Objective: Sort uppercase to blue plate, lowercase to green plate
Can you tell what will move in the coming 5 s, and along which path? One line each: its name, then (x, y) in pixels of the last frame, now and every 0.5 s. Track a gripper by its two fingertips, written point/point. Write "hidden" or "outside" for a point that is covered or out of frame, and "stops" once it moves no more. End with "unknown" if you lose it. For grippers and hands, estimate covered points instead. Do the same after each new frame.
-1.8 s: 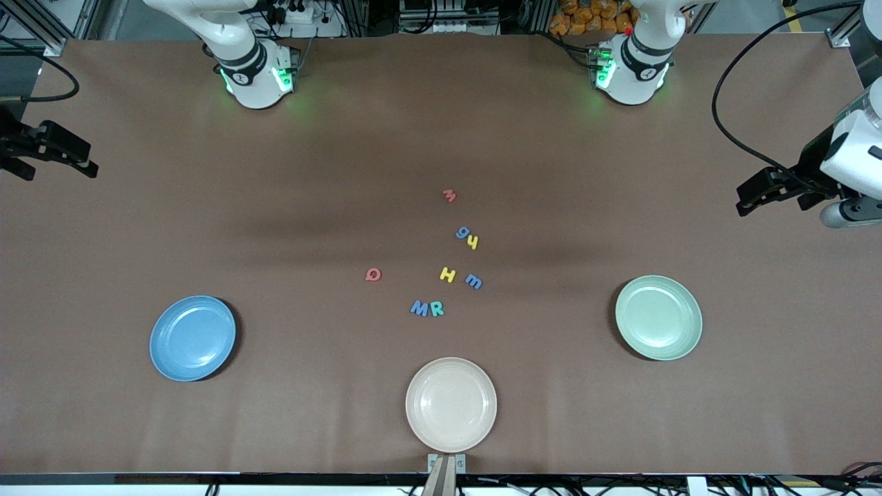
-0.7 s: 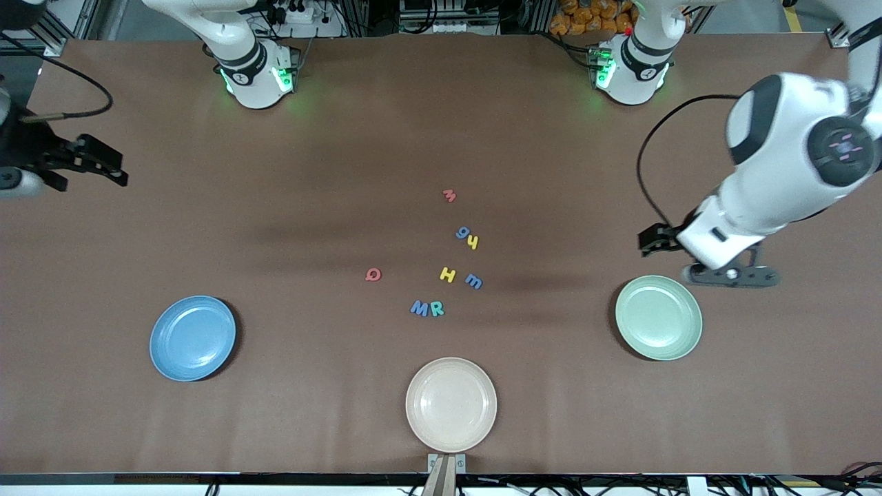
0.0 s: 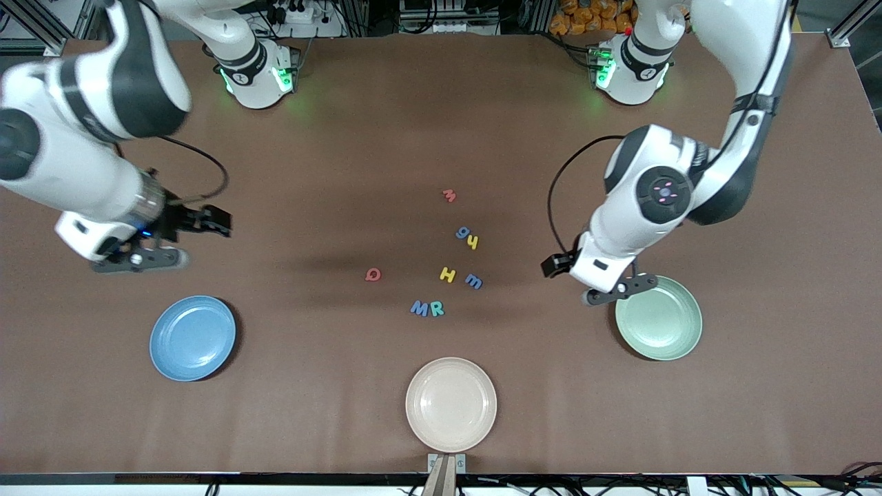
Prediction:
robot's left gripper: (551, 274)/(591, 263) (510, 291)/(542, 272) (484, 288)/(514, 268) (471, 293)/(499, 272) (468, 293)/(494, 272) (463, 291)/(485, 273) (466, 287)/(474, 280) (486, 303)/(493, 296) (564, 335)/(573, 328) (623, 318)/(634, 314) (646, 308)/(656, 305)
robot's right gripper: (179, 237)/(227, 233) (249, 265)/(290, 265) (312, 284)/(349, 288) (338, 282)/(371, 293) (344, 277)/(374, 292) (354, 271)/(383, 286) (356, 270)/(385, 284) (358, 269)/(386, 283) (369, 274)/(381, 280) (362, 276)/(374, 282) (276, 303)/(289, 305)

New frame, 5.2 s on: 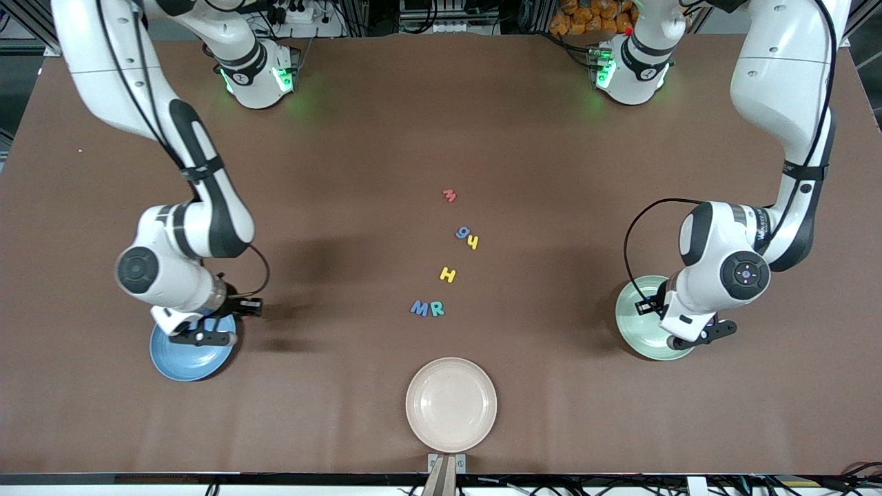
robot's left gripper: (645, 308)/(656, 304) (645, 306)/(655, 302) (637, 315)/(671, 304) (564, 303)/(598, 287) (504, 280)/(527, 253) (478, 265)/(494, 235) (472, 264)/(483, 233) (470, 263)/(477, 231) stops
robot's right gripper: (245, 311)/(259, 312) (180, 323)/(196, 320) (178, 325)/(217, 319) (259, 314)/(296, 319) (278, 314)/(313, 321) (268, 316)/(304, 321) (259, 311)/(296, 317) stops

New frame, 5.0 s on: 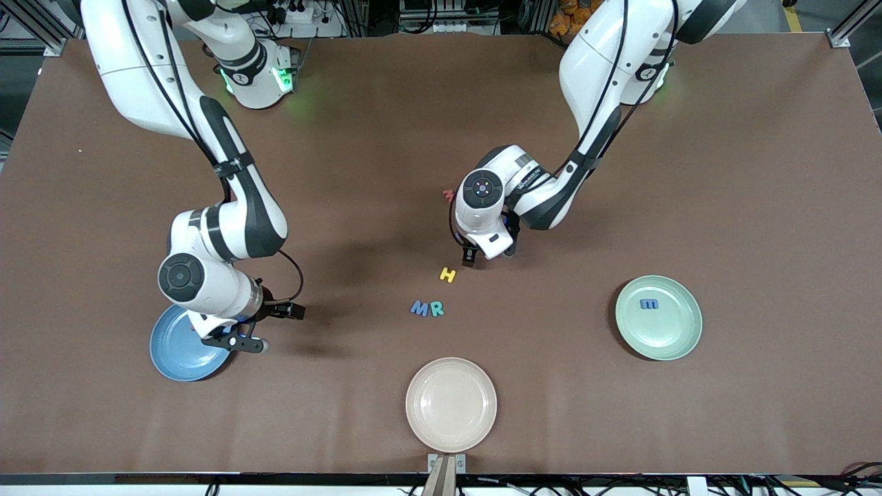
robot's left gripper: (467, 257)/(471, 229) (470, 255)/(474, 230) (472, 254)/(474, 235) (487, 263)/(489, 250) (565, 309)/(570, 296) (639, 321)/(648, 309) (650, 320)/(667, 305) (642, 323)/(673, 300) (631, 311)/(663, 289) (633, 304)/(665, 281) (573, 286)/(609, 269)
robot's right gripper: (261, 310)/(297, 315) (262, 310)/(298, 316) (286, 307)/(322, 315) (332, 309)/(369, 314) (362, 312)/(398, 301) (383, 311)/(409, 284) (401, 322)/(420, 292) (401, 330)/(418, 298) (404, 331)/(421, 300) (413, 324)/(420, 311) (391, 326)/(398, 314)

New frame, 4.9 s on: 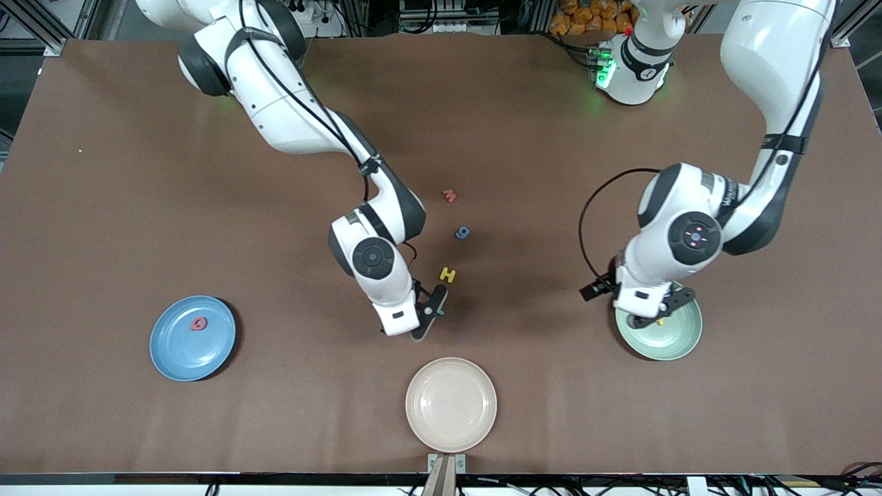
blue uppercase M: hidden (285, 345) (202, 351) (157, 354) hidden hidden hidden hidden (185, 342) stops
robot's left gripper: (591, 294)/(625, 274) (495, 248)/(533, 243) (444, 230)/(478, 243) (451, 229)/(475, 254) (448, 221)/(467, 246) (453, 225)/(466, 242) (467, 239)/(473, 247) (560, 287)/(571, 293) (647, 303)/(658, 306) (659, 302)/(675, 304) (643, 301)/(682, 304)
robot's right gripper: (405, 324)/(411, 311) (281, 346)/(293, 335) (161, 346)/(176, 340) (162, 349)/(197, 333) (163, 349)/(202, 332) (165, 349)/(203, 332) (167, 349)/(205, 331) (194, 350)/(232, 332) (313, 336)/(352, 328) (388, 323)/(425, 325) (419, 303)/(454, 305)

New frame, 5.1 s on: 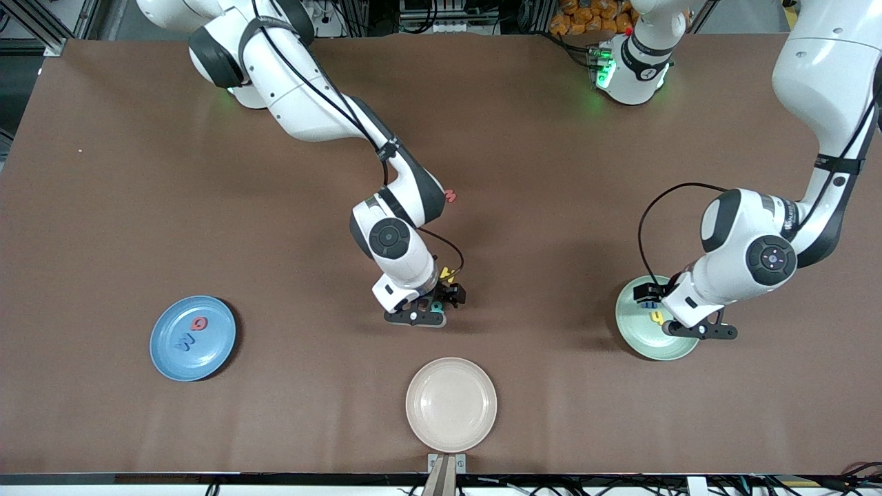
robot's left gripper: (639, 300)/(679, 303) (612, 299)/(651, 294) (617, 301)/(657, 296) (617, 301)/(657, 295) (617, 301)/(657, 295) (617, 301)/(657, 295) (617, 301)/(657, 295) (616, 300)/(655, 294) (570, 286)/(609, 282) (484, 239)/(522, 244) (432, 195)/(467, 192)
robot's right gripper: (419, 302)/(454, 304) (414, 304)/(449, 305) (413, 313)/(450, 311) (421, 314)/(456, 310) (419, 315)/(455, 310) (419, 313)/(454, 308) (428, 314)/(446, 312) (429, 316)/(440, 315) (347, 341)/(359, 341) (270, 351)/(282, 349) (190, 357)/(203, 352)

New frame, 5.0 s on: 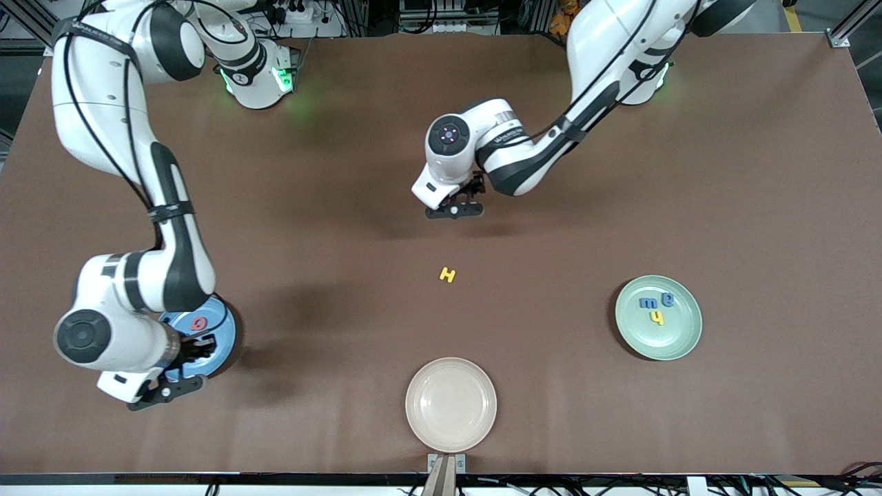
robot's left gripper: (433, 196)/(468, 192) (427, 196)/(459, 186) (426, 202)/(455, 186) (434, 198)/(460, 183) (437, 199)/(460, 185) (437, 198)/(457, 186) (441, 197)/(453, 190) (443, 196)/(451, 192) (452, 218)/(460, 213) (513, 269)/(523, 263) (615, 313)/(626, 308)
robot's right gripper: (192, 357)/(204, 353) (189, 343)/(216, 334) (187, 344)/(225, 331) (205, 341)/(241, 327) (205, 343)/(241, 329) (206, 343)/(242, 329) (204, 345)/(240, 332) (165, 347)/(208, 330) (167, 340)/(210, 321) (177, 340)/(219, 323) (248, 321)/(291, 317)

